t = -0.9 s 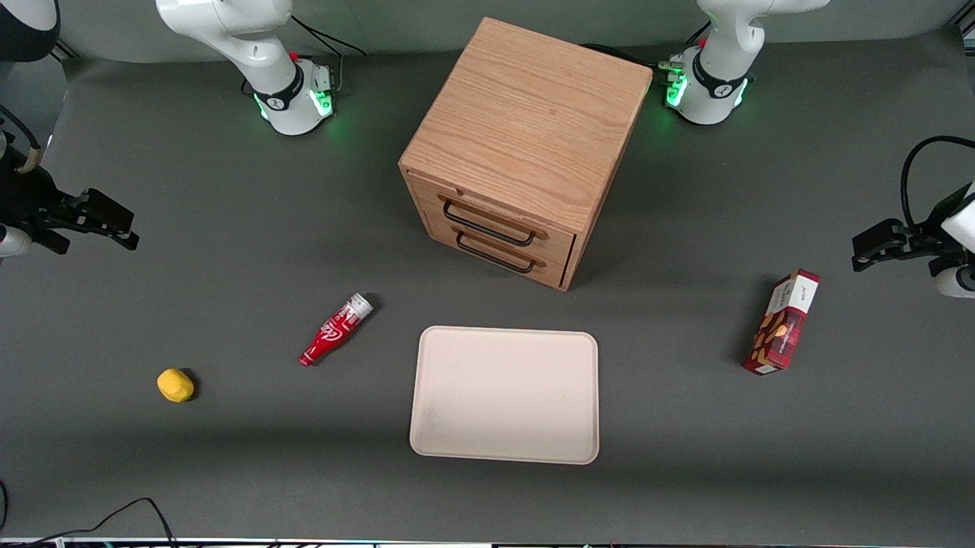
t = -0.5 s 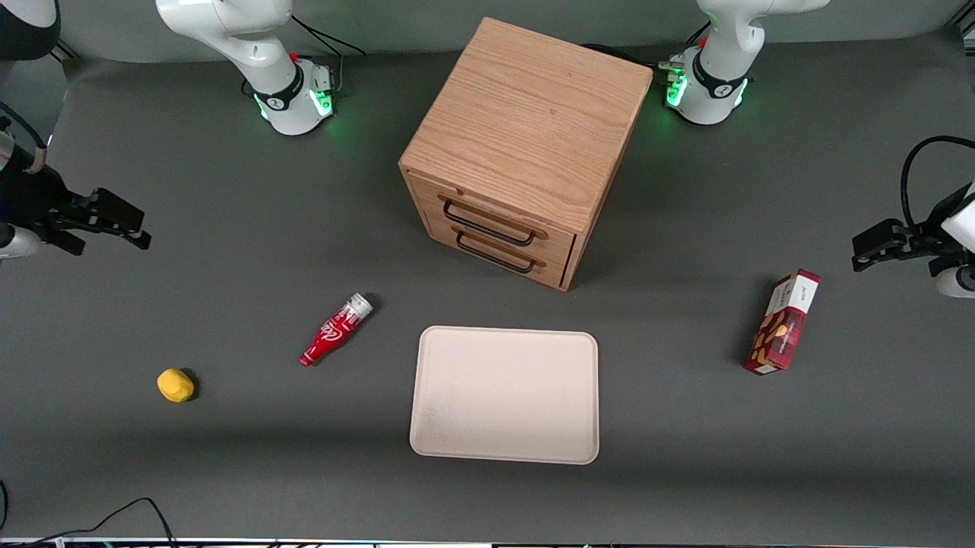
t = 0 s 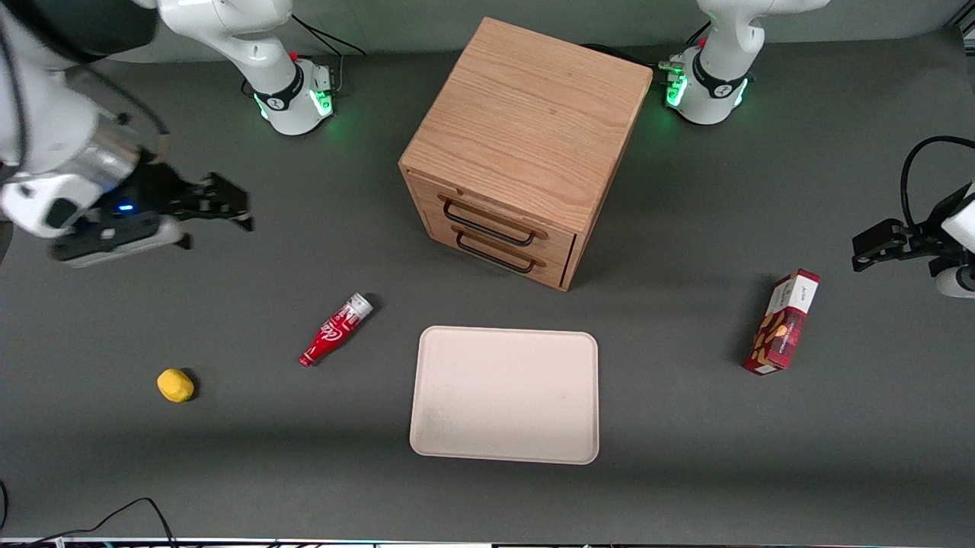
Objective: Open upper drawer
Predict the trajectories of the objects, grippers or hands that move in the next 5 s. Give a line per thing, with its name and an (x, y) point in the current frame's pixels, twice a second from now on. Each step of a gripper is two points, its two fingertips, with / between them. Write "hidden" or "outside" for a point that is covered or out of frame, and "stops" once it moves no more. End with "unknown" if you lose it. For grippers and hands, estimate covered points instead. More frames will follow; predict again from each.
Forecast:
wooden upper drawer with black handle: (521, 160) (521, 160) (521, 160) (521, 160) (521, 160) (508, 185) (489, 224) (470, 262) (463, 275) stops
gripper: (194, 243)/(251, 226) (358, 225)/(406, 191) (435, 255)/(469, 214) (458, 269)/(489, 228) (473, 269)/(501, 228) (469, 289)/(494, 247) (423, 343)/(451, 300) (393, 392)/(424, 348) (378, 408)/(412, 365) (390, 402)/(424, 363) (407, 368)/(446, 338)

